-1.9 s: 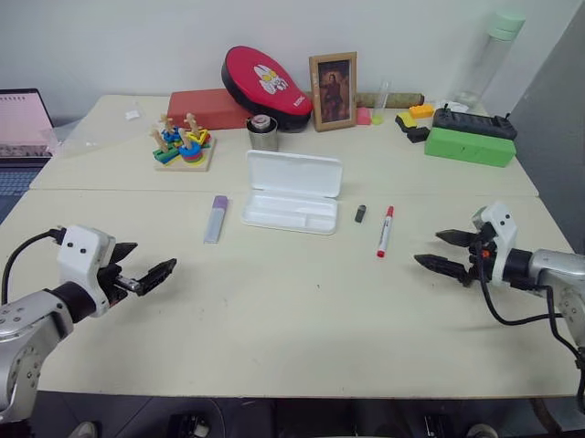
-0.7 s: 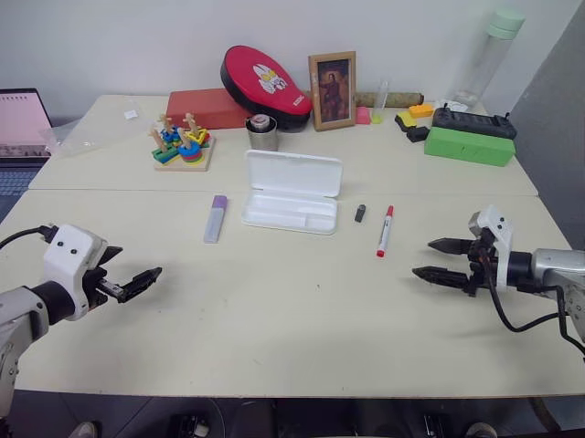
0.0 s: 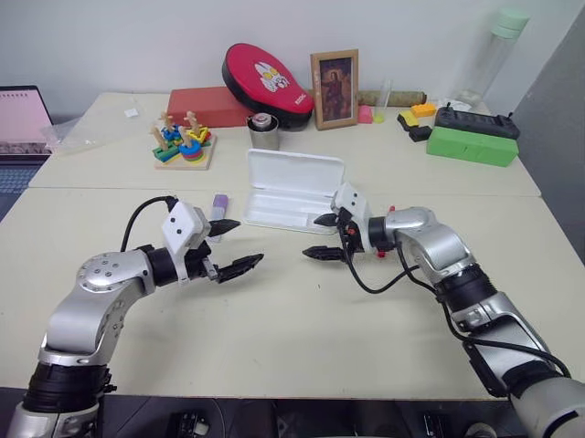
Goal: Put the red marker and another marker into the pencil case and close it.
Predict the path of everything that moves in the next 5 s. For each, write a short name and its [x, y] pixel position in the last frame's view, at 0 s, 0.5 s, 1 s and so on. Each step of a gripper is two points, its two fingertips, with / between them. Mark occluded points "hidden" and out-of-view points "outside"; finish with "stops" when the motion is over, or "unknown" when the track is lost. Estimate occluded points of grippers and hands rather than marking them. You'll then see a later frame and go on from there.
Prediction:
white plastic pencil case: [292, 193] [292, 193] [292, 195] [290, 227] [278, 257] [280, 262] stops
red and white marker: [385, 231] [385, 231] [385, 231] [385, 231] [385, 231] [385, 231] [385, 231] [384, 228] [376, 187] [367, 145] [296, 207]
left gripper: [241, 223]/[264, 255] [250, 221]/[274, 254] [251, 210]/[277, 242] [234, 227]/[260, 260] [234, 239]/[260, 273] [248, 236]/[272, 272] [280, 203]/[304, 241] [309, 176]/[331, 215] [280, 186]/[305, 222] [251, 195]/[279, 230] [195, 227]/[226, 255]
right gripper: [314, 222]/[302, 252] [307, 226]/[299, 247] [304, 230]/[300, 241] [311, 263]/[309, 270] [304, 294]/[303, 302] [302, 283]/[301, 303] [351, 245]/[338, 266] [394, 217]/[370, 236] [385, 182]/[366, 196] [377, 148]/[362, 157] [307, 207]/[302, 219]

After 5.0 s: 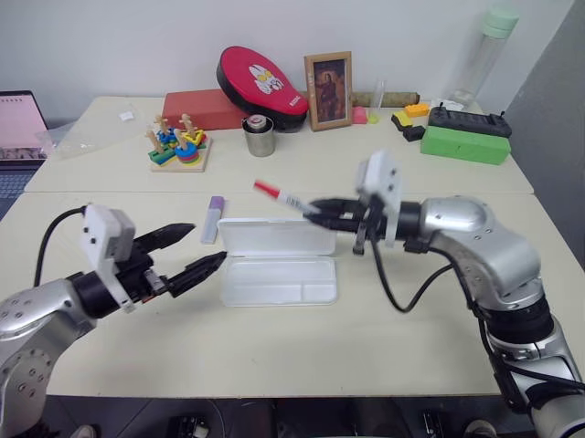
red and white marker: [297, 203] [279, 269] stops
purple highlighter: [216, 219] [216, 219] [216, 219] [216, 219] [216, 219] [216, 219] [211, 217] [218, 115] [264, 285] [264, 289] [263, 291]
left gripper: [196, 225]/[227, 254] [181, 247]/[214, 273] [186, 235]/[220, 258] [163, 227]/[199, 236] [187, 216]/[219, 222] [201, 223]/[225, 230] [207, 224]/[219, 226] [208, 128]/[226, 136] [250, 276]/[255, 298] [255, 278]/[257, 299] [256, 279]/[257, 299]
right gripper: [309, 203]/[303, 215] [287, 264]/[287, 274] [283, 250]/[284, 284] [277, 160]/[264, 203] [272, 117]/[253, 163] [274, 118]/[255, 164] [276, 120]/[257, 166] [331, 118]/[320, 168] [350, 184]/[344, 236] [342, 219]/[337, 267] [341, 222]/[335, 271]

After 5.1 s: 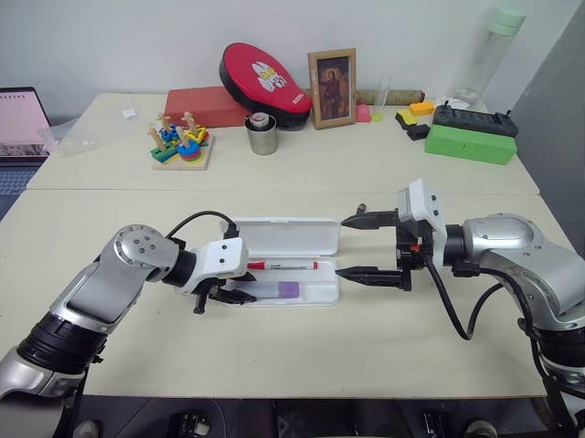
white plastic pencil case: [281, 262] [281, 262] [281, 262] [281, 262] [281, 262] [281, 262] [281, 262] [281, 262] [281, 262] [281, 262] [276, 279]
small dark grey eraser: [359, 214] [359, 214] [359, 214] [359, 214] [360, 194] [352, 211] [325, 288] [322, 292] stops
left gripper: [256, 279]/[257, 299] [283, 247]/[290, 289] [273, 157]/[303, 191] [281, 161]/[310, 194] [276, 181]/[299, 218] [260, 218]/[275, 261] [256, 239]/[265, 283] [253, 229]/[267, 271] [243, 206]/[266, 245] [218, 203]/[248, 235] [221, 208]/[249, 244]
right gripper: [341, 223]/[335, 272] [354, 191]/[339, 229] [369, 203]/[343, 211] [364, 208]/[346, 215] [365, 193]/[357, 198] [355, 209]/[350, 217] [327, 281]/[323, 291] [321, 246]/[315, 269] [314, 168]/[304, 213] [301, 184]/[294, 193] [294, 237]/[292, 243]

